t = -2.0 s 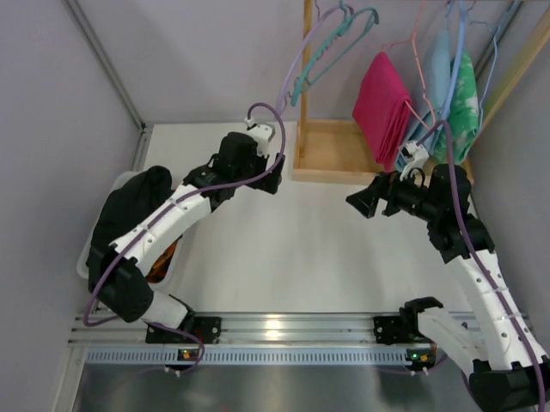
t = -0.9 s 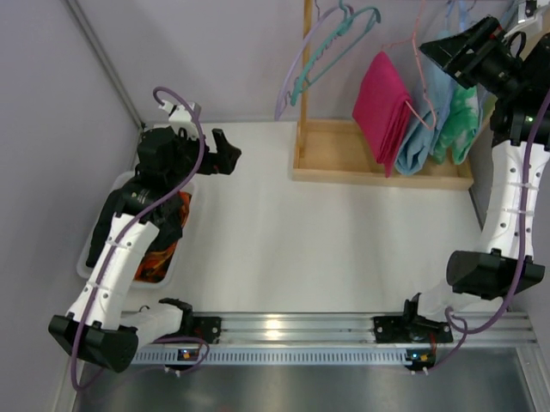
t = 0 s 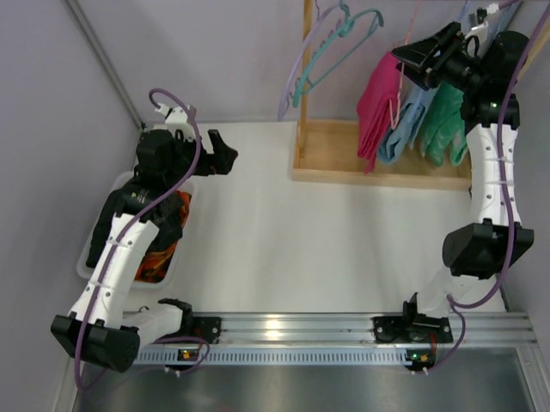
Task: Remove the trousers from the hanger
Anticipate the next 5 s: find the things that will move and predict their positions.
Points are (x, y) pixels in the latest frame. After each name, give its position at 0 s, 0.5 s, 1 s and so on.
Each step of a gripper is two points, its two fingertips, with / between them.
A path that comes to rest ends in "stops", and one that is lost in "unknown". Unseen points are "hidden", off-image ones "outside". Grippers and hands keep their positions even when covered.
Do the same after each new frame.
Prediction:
pink trousers: (380, 108) (376, 117) (378, 118) (380, 100) (382, 81) (388, 105) (346, 115) (332, 125) (346, 127) (338, 130) (337, 131)
pink wire hanger: (402, 65) (383, 62) (383, 62) (383, 61) (382, 59) (383, 86) (366, 109) (359, 122) stops
light blue trousers: (414, 103) (413, 104) (415, 107) (417, 107) (421, 107) (424, 107) stops
blue plastic hanger: (443, 69) (443, 69) (443, 69) (445, 70) (448, 72) (451, 73) (457, 73) (457, 73) (454, 73) stops
robot's left gripper: (206, 150)/(235, 153) (207, 151)/(236, 154) (207, 151)/(236, 154) (207, 152)/(236, 155) (204, 150)/(233, 155) (219, 173)/(245, 192) (288, 176)/(309, 203) (315, 145)/(339, 167) (324, 144)/(347, 166) (326, 144)/(352, 169) (323, 138)/(347, 159)
robot's right gripper: (393, 51)/(397, 64) (380, 52)/(381, 61) (360, 50)/(361, 55) (357, 57)/(357, 57) (358, 43)/(358, 43) (354, 78)/(354, 78) (338, 119)/(338, 119) (333, 134)/(333, 134) stops

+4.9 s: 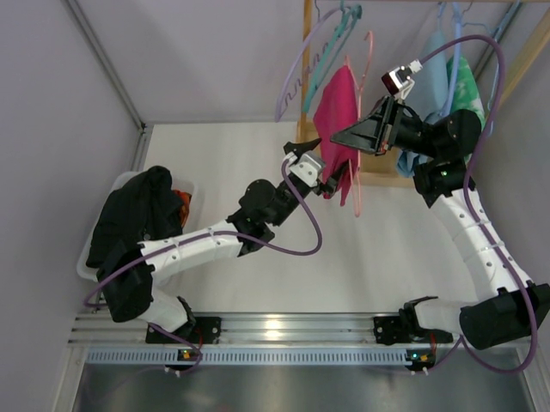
pink trousers: (337, 130) (335, 133) (334, 144) (338, 166) (334, 157) (312, 161) (239, 167) (115, 178) (111, 203) (120, 220) (132, 216)
pink wire hanger: (358, 125) (356, 128) (359, 134) (368, 141) (375, 156) (372, 166) (368, 170) (362, 170) (359, 167) (358, 162) (369, 144)
robot's left gripper: (322, 139)/(348, 161) (334, 143)/(344, 151) (335, 146)/(337, 147) (332, 134)/(333, 136) (328, 118)/(330, 120) (297, 112)/(300, 114) (217, 121)/(220, 122) (74, 146)/(76, 144) (17, 204)/(20, 202) (87, 172)/(89, 170) (123, 166)/(141, 161)
robot's right gripper: (331, 136)/(331, 136) (330, 139)/(330, 139) (336, 143)/(336, 143) (350, 154)/(350, 154) (357, 175)/(357, 175) (357, 186)/(357, 186) (352, 190)/(352, 190) (346, 190)/(346, 190) (342, 185)/(342, 185) (343, 183)/(343, 183) (352, 170)/(352, 170)

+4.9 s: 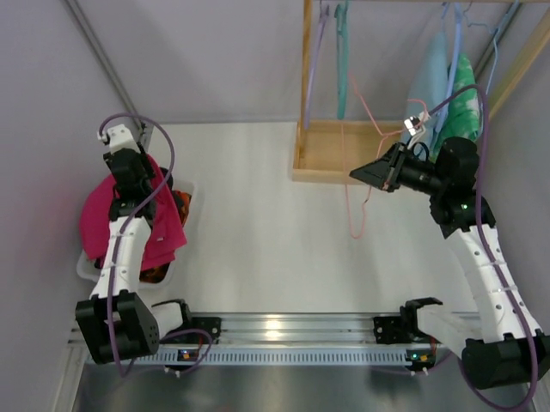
pink wire hanger: (367, 149) (380, 108) (387, 84) (387, 87) (388, 91) (396, 90) (398, 77) (384, 61) (370, 53) (356, 49) (360, 56)
robot's left gripper: (124, 166)/(138, 161) (129, 151)/(158, 148) (211, 125)/(235, 139) (348, 130)/(359, 145) (370, 149)/(377, 156) (373, 163)/(376, 165) (372, 158)/(372, 158) (367, 120)/(367, 120) (362, 118)/(363, 118) (354, 103)/(354, 103) (358, 114)/(360, 114)
robot's right gripper: (351, 172)/(351, 172) (360, 130)/(360, 130) (365, 109)/(365, 109) (364, 111)/(364, 111) (365, 117)/(365, 117) (367, 117)/(367, 117) (355, 108)/(370, 116) (375, 100)/(394, 113) (382, 102)/(400, 116) stops

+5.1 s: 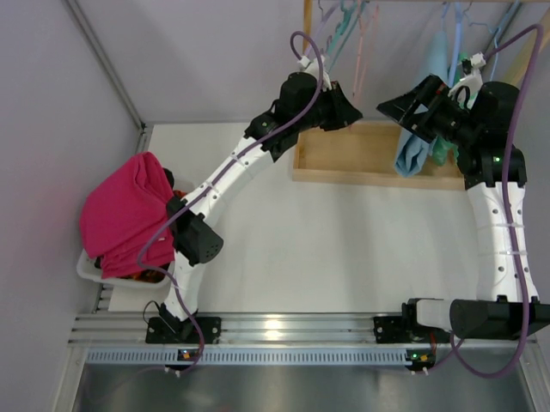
pink wire hanger: (361, 58) (348, 53) (350, 52) (352, 54) (354, 56) (353, 58) (352, 58) (352, 58) (356, 58) (352, 58) (350, 58)
light blue trousers: (424, 107) (424, 107) (424, 107) (424, 107) (423, 110) (420, 113) (417, 110) (407, 116) (398, 146) (403, 181) (401, 185)
blue plastic hanger: (450, 73) (450, 73) (450, 73) (450, 73) (449, 71) (446, 68) (443, 60) (432, 67) (427, 98) (425, 130) (423, 136)
robot's left gripper: (357, 115)/(361, 114) (333, 121)/(357, 123) (290, 156)/(319, 168) (243, 153)/(275, 167) (185, 139)/(218, 140) (173, 148)/(204, 144) (180, 147)/(210, 144) (186, 136)/(218, 141) (273, 158)/(296, 186) (360, 182)/(379, 215) (382, 181)/(403, 210)
robot's right gripper: (381, 105)/(399, 119) (388, 107)/(407, 118) (401, 108)/(422, 119) (443, 80)/(467, 94) (441, 63)/(452, 81) (431, 63)/(431, 65) (430, 54)/(429, 54) (419, 63)/(419, 63) (413, 103)/(413, 103) (409, 127)/(409, 127) (409, 133)/(409, 133)

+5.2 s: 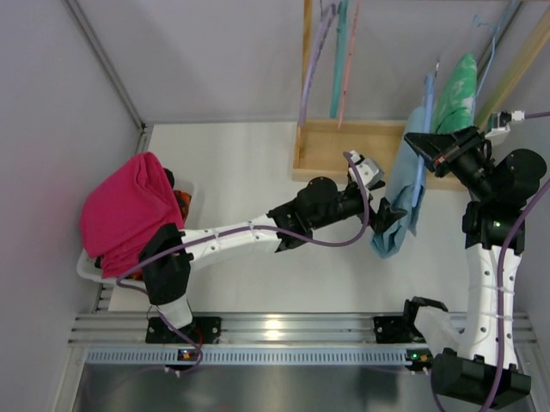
light blue trousers: (400, 186) (396, 187) (390, 188) (385, 191) (383, 195) (383, 186) (377, 171) (355, 145) (320, 173) (235, 178) (127, 168)
blue plastic hanger: (423, 137) (421, 140) (415, 143) (409, 151) (405, 166) (407, 180) (409, 190) (415, 194) (419, 193) (420, 191) (419, 189)
robot's left gripper: (385, 183)/(406, 211) (381, 177)/(403, 204) (389, 183)/(395, 190) (382, 179)/(382, 179) (373, 172)/(374, 172) (375, 145)/(376, 146) (376, 141)/(376, 142) (350, 68)/(351, 69) (316, 136)/(317, 136) (206, 106)/(207, 106) (69, 136)/(69, 136)
robot's right gripper: (408, 134)/(408, 134) (406, 136)/(406, 136) (402, 138)/(402, 138) (398, 148)/(398, 149) (399, 165)/(399, 165) (400, 184)/(400, 185) (401, 194)/(401, 194) (403, 196)/(403, 197) (407, 194)/(407, 195) (407, 192)/(408, 192) (405, 189)/(405, 189)

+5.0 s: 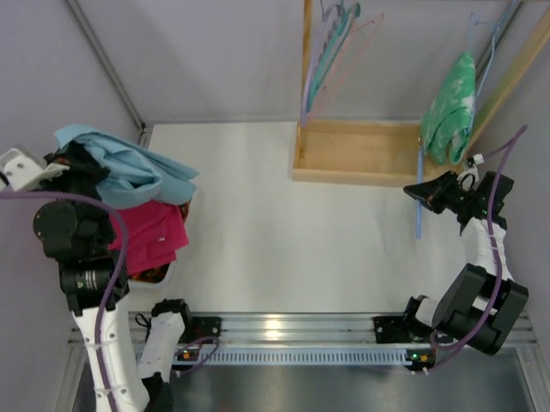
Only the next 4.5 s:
light blue trousers: (126, 168) (81, 213) (96, 219) (120, 206) (129, 205) stops
blue plastic hanger: (419, 189) (419, 185) (419, 179) (421, 160) (420, 137) (402, 91) (390, 61) (385, 58) (388, 65) (371, 65)
robot's left gripper: (69, 136)/(69, 136) outside (68, 169)/(69, 169) (122, 151)/(123, 151) (111, 140)/(146, 133) (128, 121)/(168, 122) (142, 126)/(180, 128) (152, 133)/(187, 135) (194, 139)/(224, 144) (240, 155)/(267, 165)
robot's right gripper: (405, 189)/(405, 189) (404, 184)/(404, 184) (404, 181)/(404, 181) (409, 168)/(409, 168) (403, 150)/(403, 150) (382, 100)/(382, 100) (375, 54)/(375, 55) (369, 60)/(369, 61) (374, 83)/(378, 98) (383, 131)/(397, 145)

